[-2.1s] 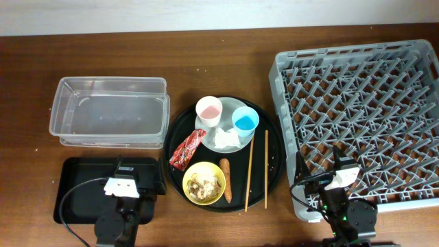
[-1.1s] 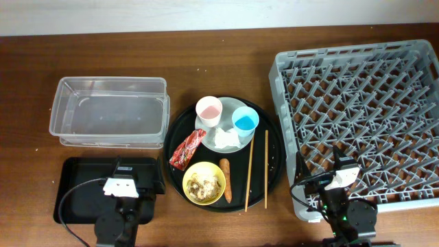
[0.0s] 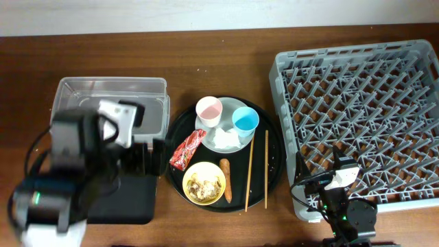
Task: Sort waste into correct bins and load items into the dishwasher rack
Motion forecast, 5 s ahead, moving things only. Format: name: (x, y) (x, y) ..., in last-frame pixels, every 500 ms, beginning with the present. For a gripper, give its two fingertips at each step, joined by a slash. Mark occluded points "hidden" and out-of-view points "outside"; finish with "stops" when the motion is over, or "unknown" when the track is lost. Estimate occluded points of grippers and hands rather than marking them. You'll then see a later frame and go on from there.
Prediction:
red snack wrapper: (187, 150) (187, 150) (187, 150) (187, 150) hidden hidden hidden (130, 115) stops
crumpled white napkin: (226, 139) (226, 139) (226, 139) (226, 139) (226, 139) (226, 139) (226, 139) (226, 139) (226, 139) (225, 134) (215, 118)
robot's left gripper: (134, 140)/(172, 145) (178, 153)/(179, 153) (179, 147)/(192, 148) (187, 153)/(189, 153) (174, 113)/(174, 113) (135, 107)/(145, 107) (166, 108)/(183, 109) (212, 135)/(225, 137) (215, 139)/(228, 140) (222, 143)/(222, 143) (185, 115)/(185, 115)

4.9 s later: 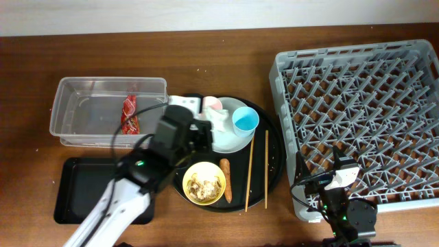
crumpled white napkin: (215, 118) hidden hidden (147, 127) stops
yellow bowl: (204, 183) (204, 183) (204, 183) hidden (204, 183) (204, 183) (167, 179) (131, 174) (105, 173) (102, 172) (108, 168)
rice and nutshell scraps: (203, 187) (203, 187) (203, 187) hidden hidden hidden hidden (122, 178) (102, 188) (98, 197) (104, 196)
robot's left gripper: (209, 123)/(209, 123) (141, 118)/(141, 118) (154, 121)/(165, 118) (221, 189)/(227, 191) (219, 185)/(227, 188) (223, 187)/(224, 188) (222, 179)/(222, 179) (153, 167)/(153, 167) (110, 170)/(110, 170) (97, 168)/(97, 168) (104, 167)/(104, 167)

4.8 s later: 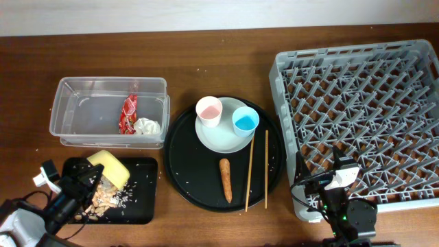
yellow bowl: (109, 169) (107, 167) (116, 160) (128, 152) (163, 153) (192, 162) (195, 163) stops
robot's left gripper: (102, 166)/(102, 166) (102, 166)/(102, 166) (99, 164)/(99, 164) (108, 155)/(108, 155) (174, 146)/(174, 146) (210, 166)/(210, 166) (199, 163)/(215, 165) (228, 174)/(241, 177) (224, 183)/(236, 183) (227, 183)/(232, 183) (145, 163)/(150, 161)

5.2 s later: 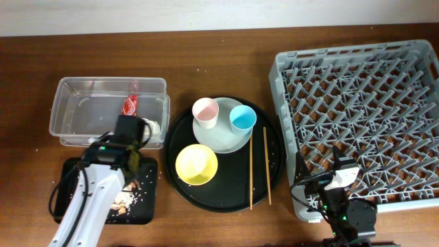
pink cup: (205, 113) (205, 113) (205, 113) (205, 113) (205, 113) (205, 113) (221, 110) (242, 106) (252, 112) (260, 121) (260, 120)
robot's left gripper: (123, 176)/(127, 173) (114, 189)/(129, 175) (168, 147)/(183, 145) (163, 150)/(179, 148) (177, 123)/(190, 122) (187, 111)/(198, 109) (197, 114)/(197, 114) (224, 94)/(224, 94) (248, 111)/(248, 111) stops
robot's right gripper: (298, 151)/(332, 147) (298, 151)/(332, 147) (294, 155)/(325, 150) (308, 149)/(342, 152) (292, 143)/(325, 147) (297, 143)/(332, 147) (297, 144)/(332, 148) (272, 140)/(296, 130) (265, 141)/(272, 120) (264, 129)/(269, 113) (264, 129)/(270, 116)

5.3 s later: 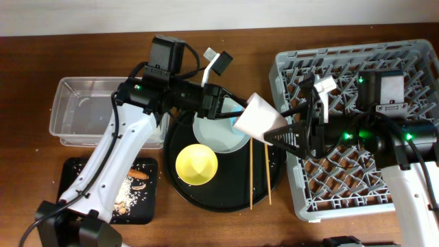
pink cup: (260, 119) (266, 110) (296, 96) (311, 89) (308, 87) (306, 86) (302, 87) (299, 87) stops
blue cup: (242, 119) (242, 119) (242, 119) (242, 119) (242, 119) (242, 119) (238, 117) (232, 115) (230, 95) (238, 79) (237, 75)
robot's left gripper: (251, 110)/(251, 110) (248, 104)/(251, 106) (222, 107)/(231, 107) (224, 117)/(235, 119) (216, 114)/(228, 116) (216, 114)/(228, 116) (216, 114)/(228, 116) (228, 118)/(241, 120) (212, 94)/(212, 94) (227, 80)/(227, 80) (226, 79)/(226, 79)
robot's right gripper: (264, 130)/(270, 118) (266, 126)/(274, 116) (302, 104)/(320, 104) (309, 85)/(327, 87) (303, 91)/(319, 92) (301, 92)/(319, 93) (292, 88)/(317, 90) (288, 96)/(319, 99) (286, 88)/(312, 91) (240, 94)/(247, 87) (245, 85)/(249, 79)

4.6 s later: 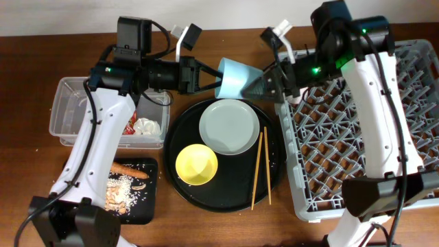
blue cup: (239, 80) (237, 74) (250, 72) (270, 72) (319, 79) (344, 90) (337, 99) (336, 98) (336, 98) (336, 98) hidden
wooden chopstick: (257, 171) (257, 171) (257, 171) (257, 171) (257, 171) (257, 171) (257, 171) (257, 171) (257, 173) (258, 175) (298, 144)
robot's left gripper: (227, 80)/(227, 80) (226, 79)/(226, 79) (223, 78)/(227, 77) (202, 81)/(208, 78) (205, 96)/(213, 95) (200, 96)/(209, 95) (187, 105)/(197, 104) (146, 134)/(156, 134) (136, 120)/(146, 117) (136, 120)/(146, 118) (122, 126)/(160, 117)
robot's right gripper: (243, 91)/(249, 85) (246, 84)/(249, 77) (249, 79)/(253, 72) (290, 77)/(303, 76) (337, 82)/(354, 84) (342, 91)/(357, 95) (326, 95)/(353, 103) (244, 125)/(271, 120) (253, 165)/(257, 165) (253, 170)/(256, 171) (279, 141)/(280, 141)

